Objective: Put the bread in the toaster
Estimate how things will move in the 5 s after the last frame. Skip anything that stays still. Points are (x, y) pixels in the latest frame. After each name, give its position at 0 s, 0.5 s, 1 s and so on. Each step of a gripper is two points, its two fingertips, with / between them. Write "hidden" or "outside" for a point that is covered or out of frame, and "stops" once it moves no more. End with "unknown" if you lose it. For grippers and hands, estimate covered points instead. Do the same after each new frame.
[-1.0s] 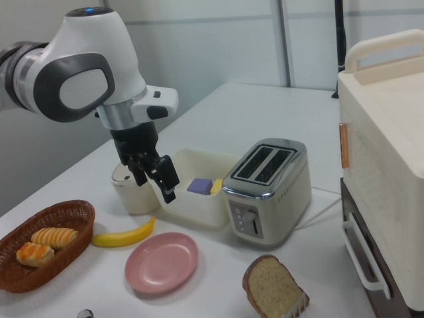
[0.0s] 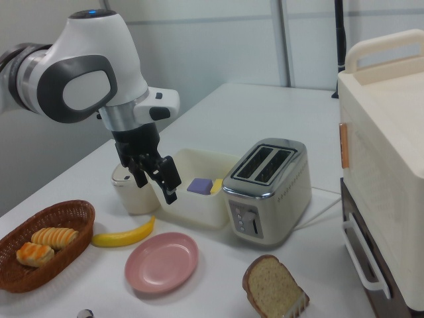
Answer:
slice of bread: (275, 290) (275, 290) (275, 290) (275, 289) (274, 288) (273, 286) (273, 229) (272, 168) (269, 156) (265, 152) (264, 154)
gripper: (172, 201)/(146, 186) (187, 208)/(157, 193) (221, 229)/(191, 216) (253, 252)/(224, 243) (272, 272)/(247, 266) (265, 268)/(261, 268) (265, 224)/(262, 223) (258, 158)/(255, 157) (257, 126)/(254, 126) (250, 143)/(247, 142) (253, 144)/(244, 142)

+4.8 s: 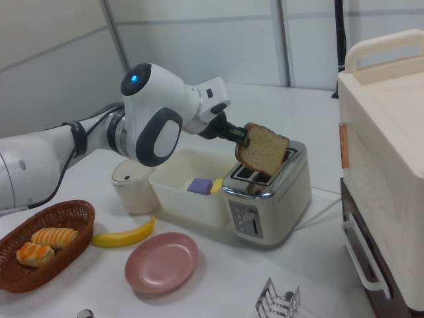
slice of bread: (262, 150) (267, 160) (268, 163) (269, 163) (269, 163) (267, 158) (260, 163) (266, 166) (274, 167) stops
gripper: (247, 143)/(243, 142) (265, 148)/(244, 142) (268, 143)/(241, 133) (269, 155)/(243, 147) (265, 171)/(252, 168) (259, 164)/(256, 163) (251, 172)/(248, 172) (260, 170)/(249, 166) (272, 166)/(249, 151) (261, 174)/(238, 159) (204, 202)/(183, 184)

